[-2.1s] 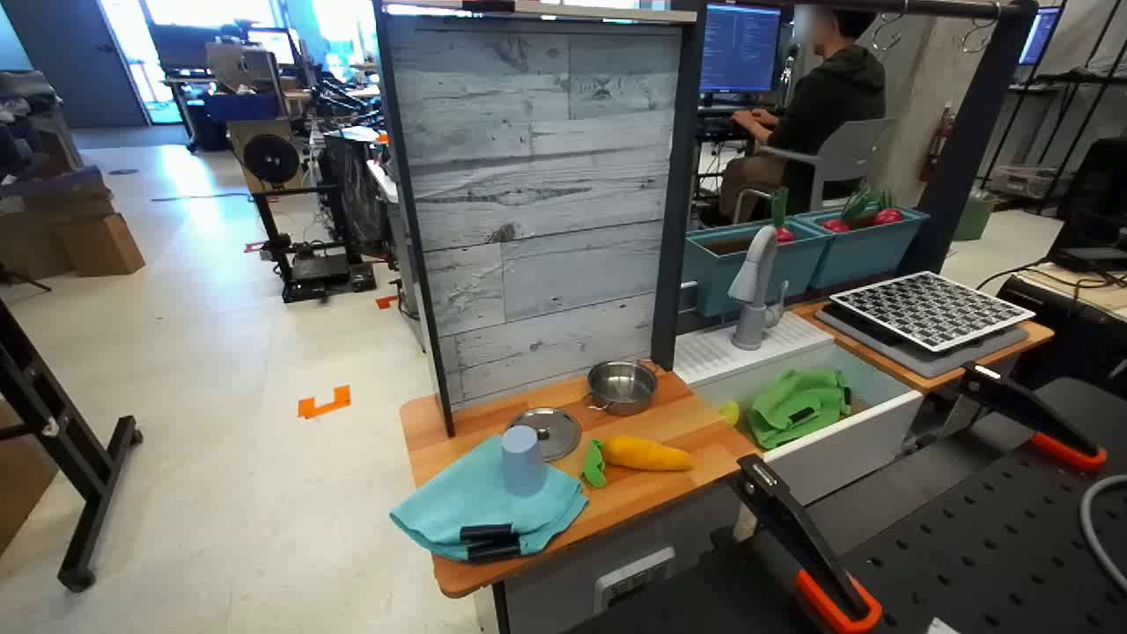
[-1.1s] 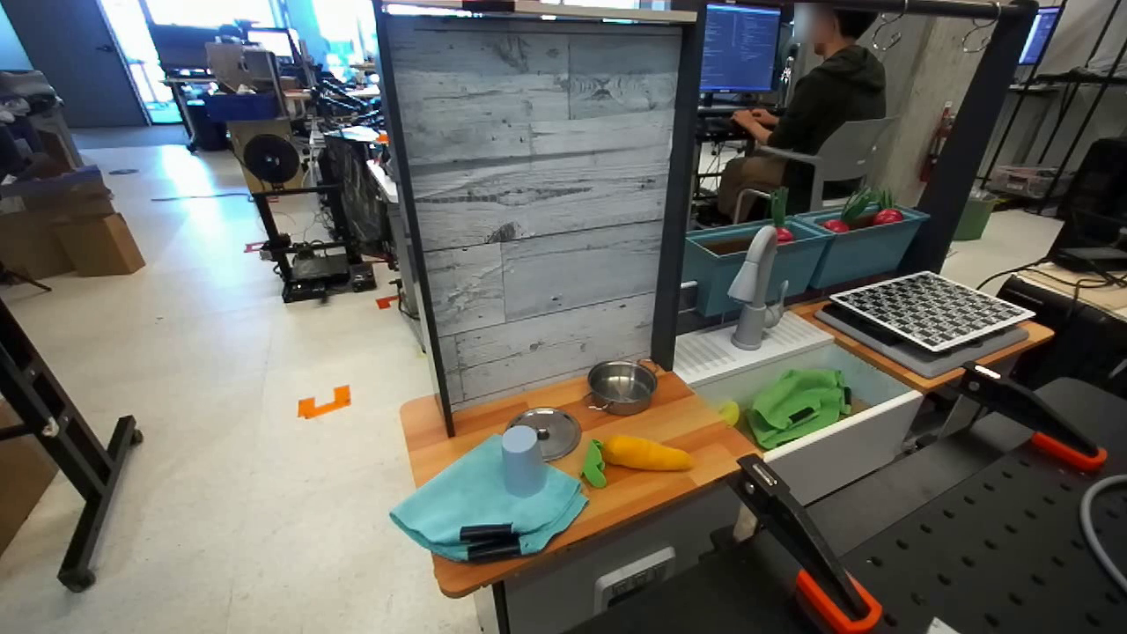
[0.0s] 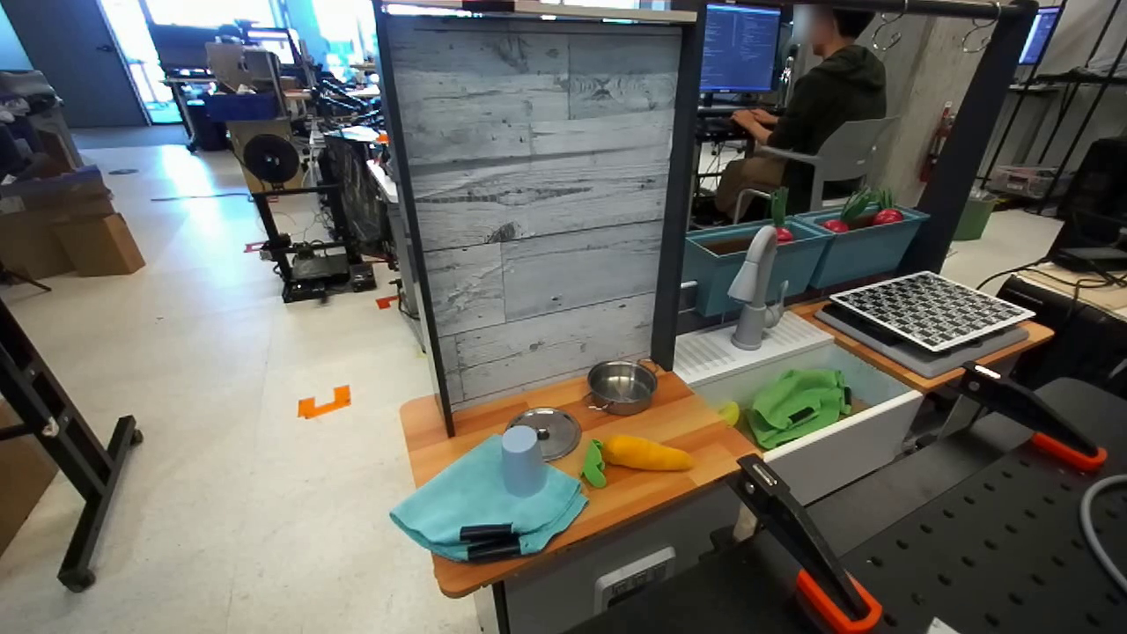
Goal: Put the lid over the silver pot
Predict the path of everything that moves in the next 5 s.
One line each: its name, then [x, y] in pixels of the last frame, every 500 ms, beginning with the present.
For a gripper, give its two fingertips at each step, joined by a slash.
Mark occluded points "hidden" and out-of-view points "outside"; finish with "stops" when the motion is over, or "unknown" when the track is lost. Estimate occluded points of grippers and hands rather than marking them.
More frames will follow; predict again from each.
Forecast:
round silver pot lid: [544, 433] [544, 433] [544, 433] [544, 433] [544, 433] [544, 433] [544, 433] [544, 433] [541, 433] [538, 427] [534, 413]
gripper: outside [730, 169]/[643, 178] [685, 266]/[611, 282] [634, 332]/[568, 348] [602, 382]/[538, 400] [581, 407]/[518, 425] [579, 410]/[517, 426] [578, 414]/[517, 432] [563, 423]/[525, 435] [546, 421]/[533, 425] [539, 402]/[525, 405]

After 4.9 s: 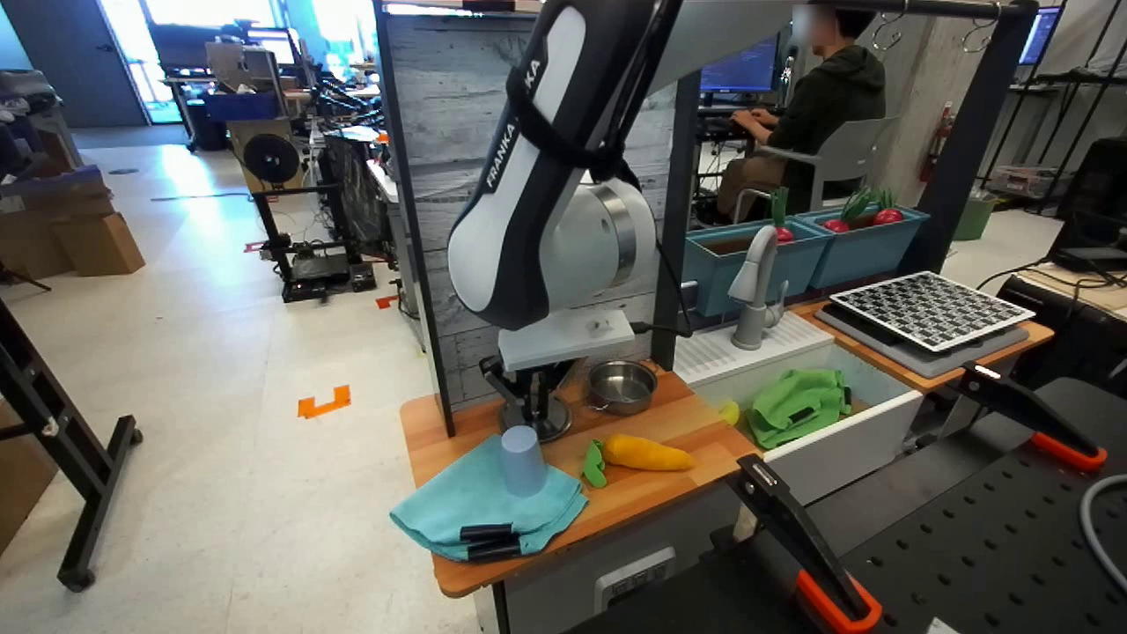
round silver pot lid: [535, 417] [532, 399] [570, 384] [610, 369] [618, 372] [624, 376] stops
gripper: [542, 409]/[529, 413] [539, 391]/[526, 394] [568, 368]/[555, 372] [615, 362]/[602, 365] [636, 365]/[623, 367] [634, 369]/[621, 371] [630, 375]/[618, 377] [638, 372]/[607, 377] [651, 364]/[594, 373] [645, 362]/[588, 373] [630, 344]/[570, 359]

